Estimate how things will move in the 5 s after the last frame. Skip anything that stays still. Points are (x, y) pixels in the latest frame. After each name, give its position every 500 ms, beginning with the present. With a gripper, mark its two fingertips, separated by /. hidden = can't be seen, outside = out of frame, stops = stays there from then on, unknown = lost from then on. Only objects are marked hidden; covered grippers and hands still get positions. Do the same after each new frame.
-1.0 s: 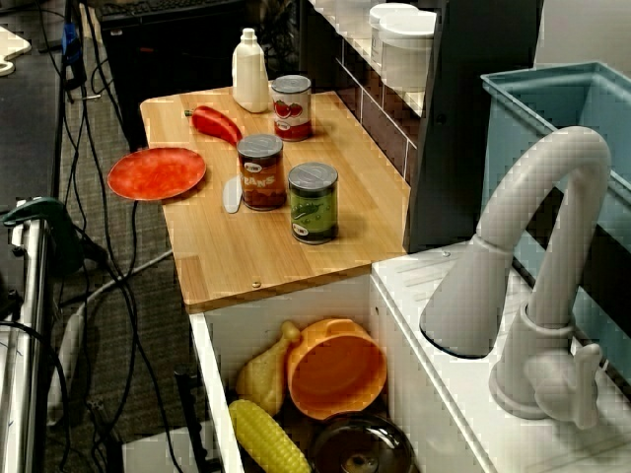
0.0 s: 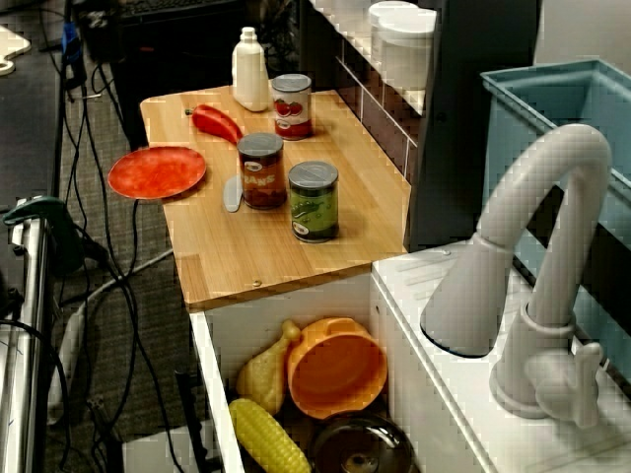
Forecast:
orange beans can: (261, 173) (261, 173) (261, 173) (261, 173) (261, 173) (261, 173) (261, 173) (266, 171) (287, 163) (298, 155) (308, 148)
black robot gripper: (107, 59)/(99, 43) (142, 82)/(130, 64) (186, 125)/(175, 102) (177, 146)/(160, 123) (167, 167)/(145, 143) (176, 181)/(148, 155) (203, 199)/(185, 169) (232, 195)/(210, 166) (263, 179)/(236, 156) (278, 174)/(250, 152) (292, 169)/(263, 150)

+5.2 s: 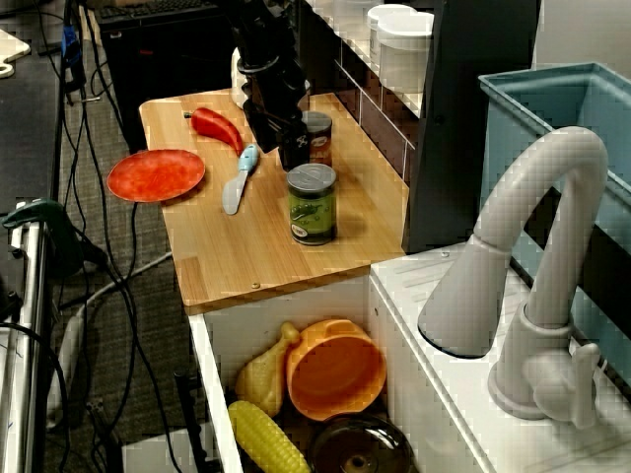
orange beans can: (312, 145) (318, 137) stops
green can: (313, 204) (313, 204) (313, 204) (313, 204) (313, 204) (313, 204) (313, 204) (313, 204) (315, 231) (324, 280) (354, 393)
black robot gripper: (297, 168)/(268, 150) (303, 160)/(275, 142) (302, 158)/(274, 140) (299, 153)/(271, 135) (290, 141)/(261, 122) (291, 148)/(267, 127) (304, 145)/(280, 124) (313, 159)/(290, 134) (314, 195)/(293, 170) (310, 231)/(291, 205) (288, 248)/(272, 218)

